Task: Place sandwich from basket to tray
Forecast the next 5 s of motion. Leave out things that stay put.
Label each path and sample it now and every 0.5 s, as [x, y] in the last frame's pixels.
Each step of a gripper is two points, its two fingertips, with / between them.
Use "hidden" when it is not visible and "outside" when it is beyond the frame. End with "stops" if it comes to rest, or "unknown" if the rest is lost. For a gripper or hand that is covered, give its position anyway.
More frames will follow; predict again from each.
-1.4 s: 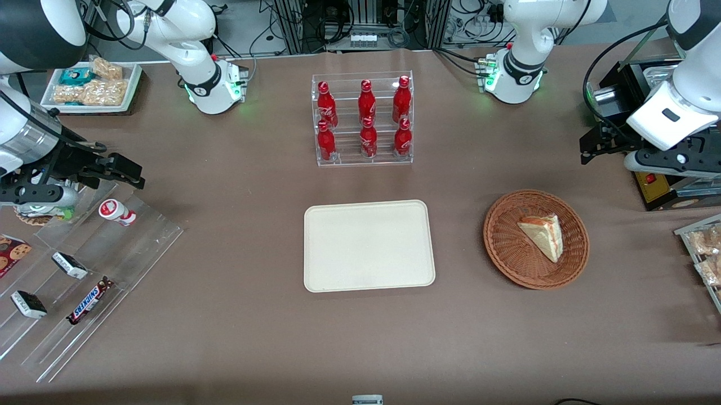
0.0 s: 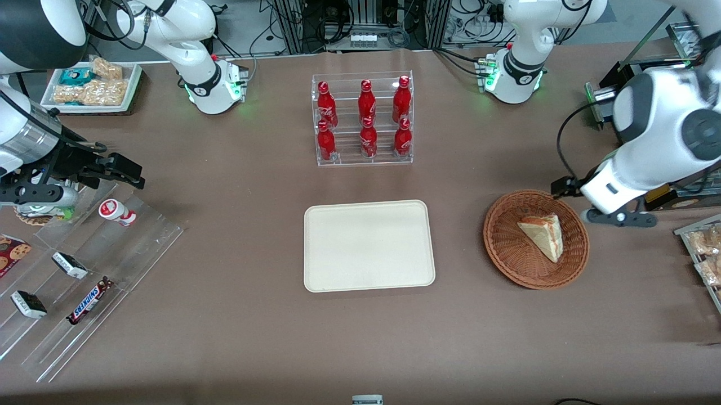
triangular sandwich: [544, 235] [544, 235] [544, 235] [521, 241] [483, 250] [443, 258] [381, 252] [372, 248] stops
gripper: [556, 196]/[594, 199] [541, 220]/[572, 212] [542, 236]/[560, 215] [540, 234]/[548, 224] [538, 233]/[542, 229] [436, 240]/[441, 239] [378, 234]/[383, 233] [368, 234]/[378, 233] [374, 242]/[407, 234] [441, 243]/[475, 230] [524, 228]/[563, 219]

